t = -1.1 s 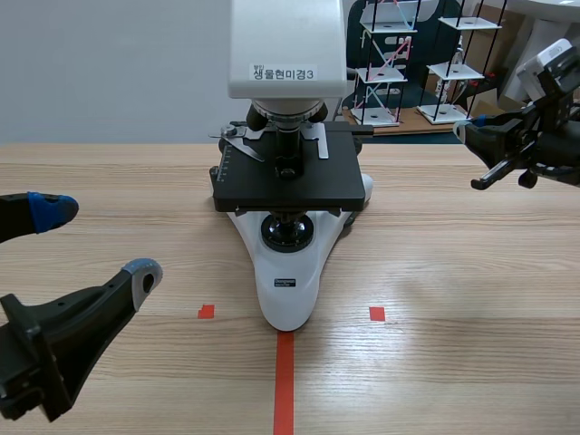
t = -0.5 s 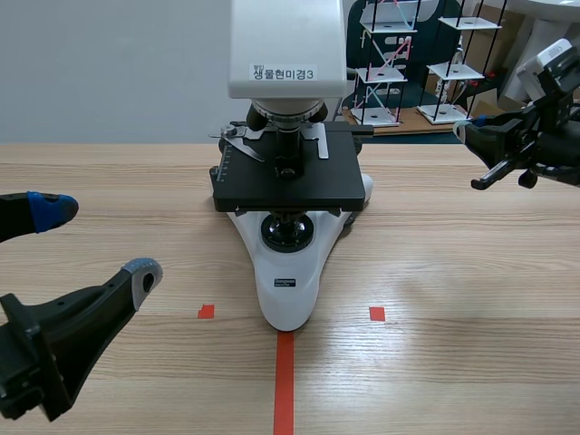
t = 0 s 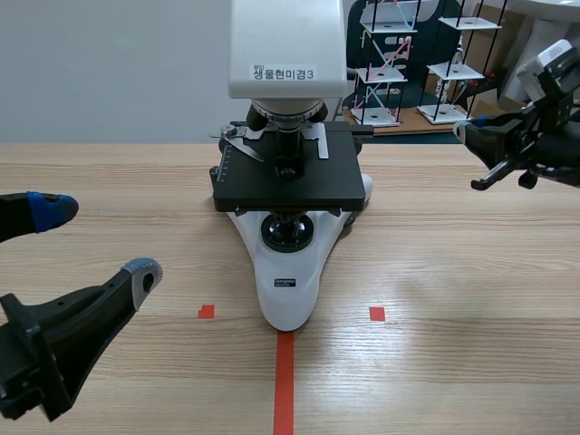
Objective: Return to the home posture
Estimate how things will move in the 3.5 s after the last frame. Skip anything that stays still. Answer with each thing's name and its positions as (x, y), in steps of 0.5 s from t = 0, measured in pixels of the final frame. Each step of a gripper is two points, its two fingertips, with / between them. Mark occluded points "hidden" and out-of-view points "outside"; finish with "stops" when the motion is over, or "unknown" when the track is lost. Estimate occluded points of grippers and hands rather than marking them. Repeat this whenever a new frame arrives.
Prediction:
robot's right gripper: (465, 126)/(465, 126) (550, 180)/(577, 167) (506, 182)/outside (477, 239)/(567, 184) (476, 240)/(567, 185) (476, 240)/(567, 185) (474, 247)/(563, 189) (474, 247)/(563, 189)

